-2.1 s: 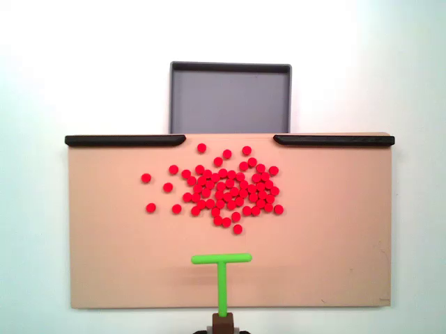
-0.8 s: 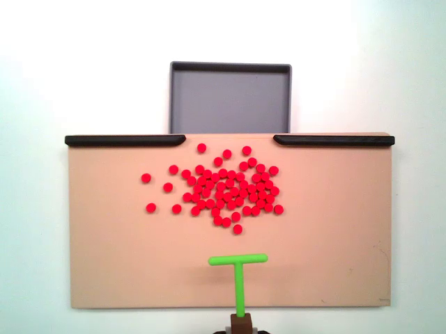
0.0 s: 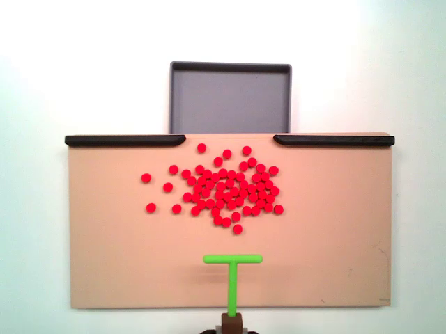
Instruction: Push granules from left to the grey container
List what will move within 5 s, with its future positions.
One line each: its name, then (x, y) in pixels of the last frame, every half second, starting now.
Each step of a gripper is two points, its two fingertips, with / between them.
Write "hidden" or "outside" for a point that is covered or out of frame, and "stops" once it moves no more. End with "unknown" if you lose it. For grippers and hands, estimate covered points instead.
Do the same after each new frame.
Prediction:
green T-shaped pusher: (232, 293) (200, 282) (168, 270) (130, 257) (91, 242) (89, 229) (90, 207) (95, 197) (102, 198) (109, 199) (113, 199)
robot gripper: (219, 327)/(245, 329) (178, 308)/(200, 317) (136, 289)/(155, 306) (93, 267)/(107, 290) (56, 245)/(64, 269) (56, 228)/(62, 252) (58, 203)/(62, 228) (65, 191)/(68, 214) (71, 192)/(74, 215) (77, 193)/(80, 216) (81, 193)/(84, 215)

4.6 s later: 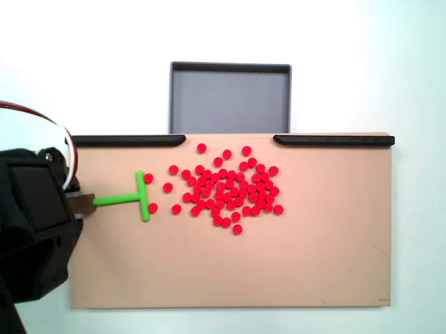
green T-shaped pusher: (110, 200) (113, 199) (118, 197) (123, 197) (127, 199) (131, 198) (134, 197) (139, 196) (145, 195) (150, 194) (154, 194)
robot gripper: (78, 193)/(81, 216) (82, 192)/(85, 215) (87, 190)/(90, 213) (94, 190)/(96, 213) (98, 193)/(100, 215) (102, 192)/(105, 214) (106, 191)/(109, 213) (111, 190)/(115, 211) (117, 189)/(121, 210) (122, 190)/(127, 211) (127, 190)/(133, 211)

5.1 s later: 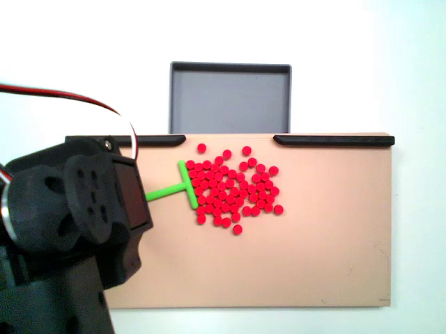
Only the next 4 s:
green T-shaped pusher: (155, 194) (158, 193) (161, 191) (164, 190) (113, 212) (133, 279) (185, 287) (212, 283) (219, 282)
robot gripper: (128, 191)/(134, 212) (131, 190)/(137, 211) (134, 189)/(141, 210) (137, 188)/(145, 208) (77, 220)/(90, 245) (104, 308)/(126, 318) (164, 321)/(191, 327) (196, 318)/(224, 322) (203, 318)/(231, 320)

